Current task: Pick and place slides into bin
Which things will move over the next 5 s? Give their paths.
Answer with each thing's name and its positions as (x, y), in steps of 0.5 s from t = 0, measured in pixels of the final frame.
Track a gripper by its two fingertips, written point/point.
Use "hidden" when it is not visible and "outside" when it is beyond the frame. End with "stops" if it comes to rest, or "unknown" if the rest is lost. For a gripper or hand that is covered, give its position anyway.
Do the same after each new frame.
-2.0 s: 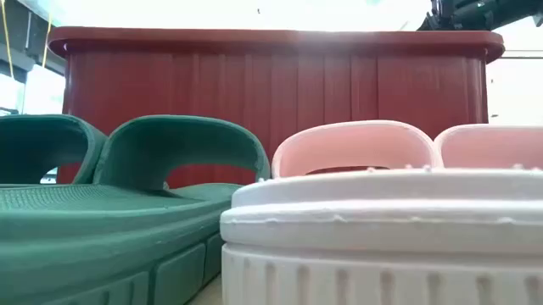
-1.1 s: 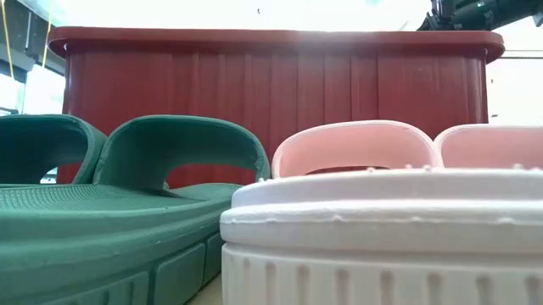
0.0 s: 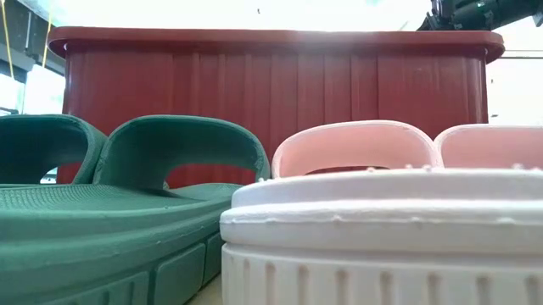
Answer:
right gripper: (399, 72)/(416, 76) (399, 72)/(416, 76) (416, 56)/(426, 57) (433, 39)/(437, 38) outside outside outside outside outside outside outside

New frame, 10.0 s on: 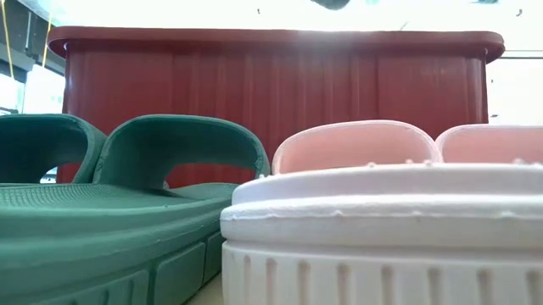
right gripper: outside outside (303, 100)/(320, 103) (311, 111)/(328, 114) (314, 117)/(331, 119) (314, 118)/(334, 120) (314, 119)/(335, 120) outside outside outside outside

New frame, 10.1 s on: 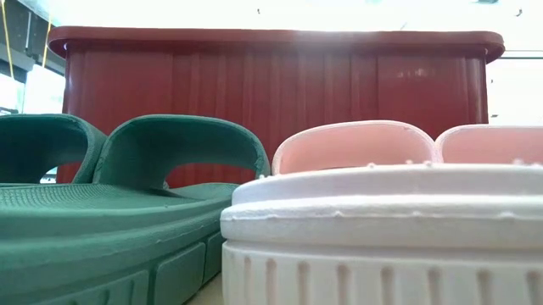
left gripper: outside outside outside outside outside (282, 14)/(284, 10) (278, 25)/(281, 22) (272, 31)/(277, 28) (258, 56)/(270, 54) (253, 78)/(271, 77) (253, 80)/(271, 78)
right gripper: outside outside outside (348, 49)/(361, 49) (345, 80)/(360, 80) (341, 102)/(356, 103) (341, 110)/(356, 111) (341, 116)/(356, 117) (341, 117)/(356, 119) (341, 117)/(357, 119) (339, 116)/(361, 118)

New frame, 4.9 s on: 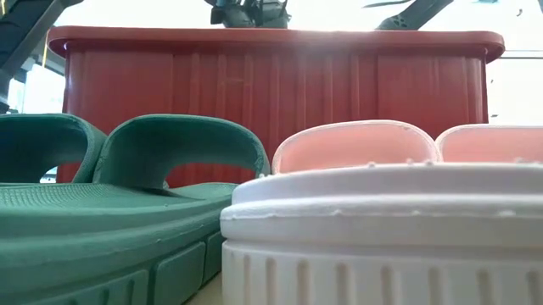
left gripper: (253, 80)/(271, 78) (253, 80)/(271, 78) (253, 72)/(268, 70) (257, 41)/(264, 39) (262, 10)/(266, 8) outside outside outside outside outside outside
right gripper: (339, 117)/(361, 119) (338, 114)/(363, 115) (346, 91)/(372, 93) (365, 65)/(387, 66) (378, 49)/(394, 49) outside outside outside outside outside outside

